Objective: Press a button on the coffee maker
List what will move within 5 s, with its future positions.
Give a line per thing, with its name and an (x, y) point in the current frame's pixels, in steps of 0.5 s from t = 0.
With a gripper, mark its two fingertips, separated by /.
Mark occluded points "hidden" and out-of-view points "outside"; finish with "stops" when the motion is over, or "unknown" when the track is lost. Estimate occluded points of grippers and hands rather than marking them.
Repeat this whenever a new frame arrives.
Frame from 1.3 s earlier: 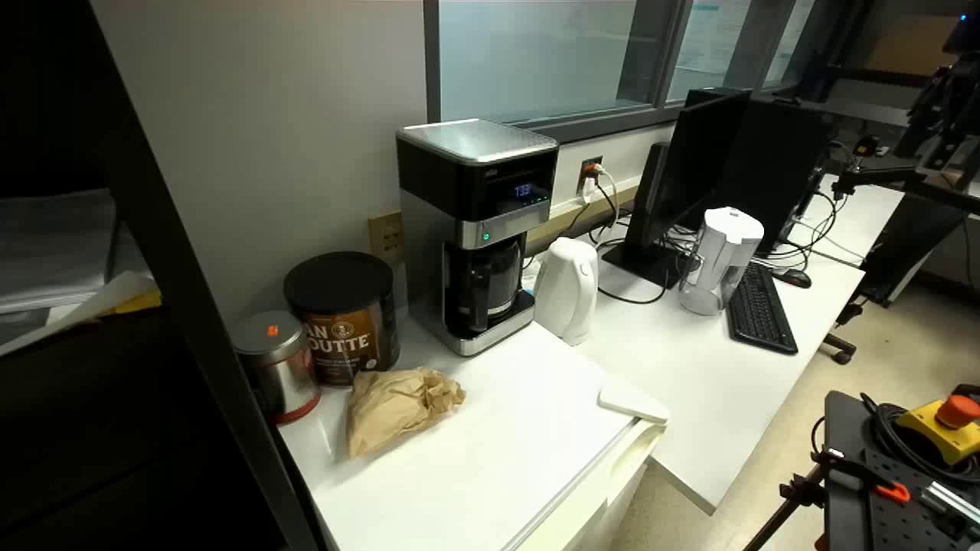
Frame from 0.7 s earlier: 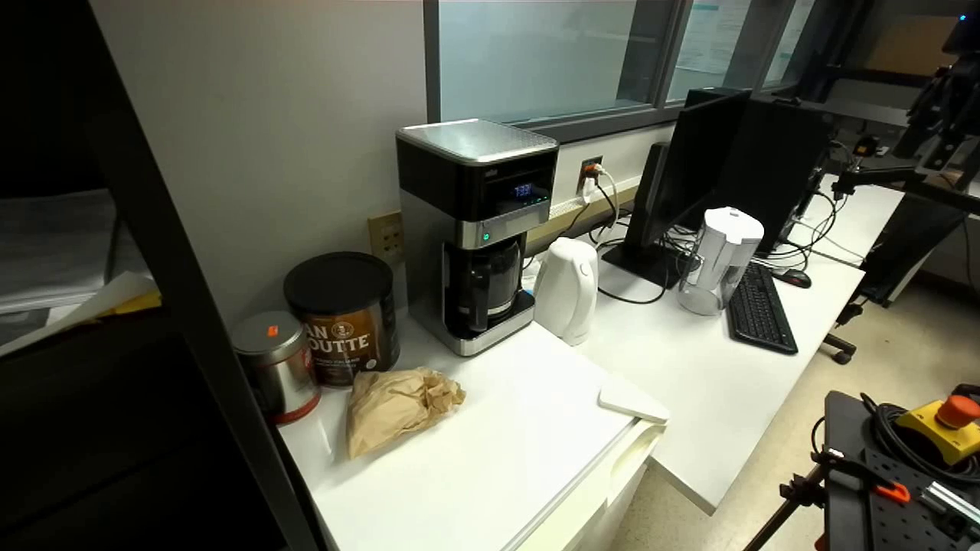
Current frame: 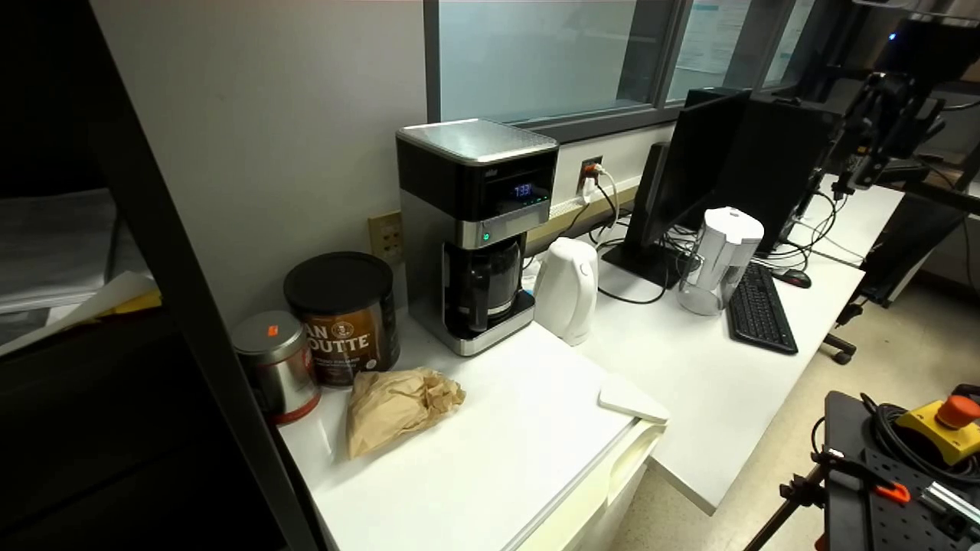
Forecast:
gripper: (837, 162)/(854, 188) (768, 177)/(778, 203) (690, 199)/(692, 205) (626, 203)/(626, 203) (589, 200)/(589, 200) (568, 203)/(568, 204) (559, 206)/(559, 206) (549, 206)/(549, 206) (549, 209)/(549, 209) (550, 219)/(550, 219) (570, 226)/(570, 227)

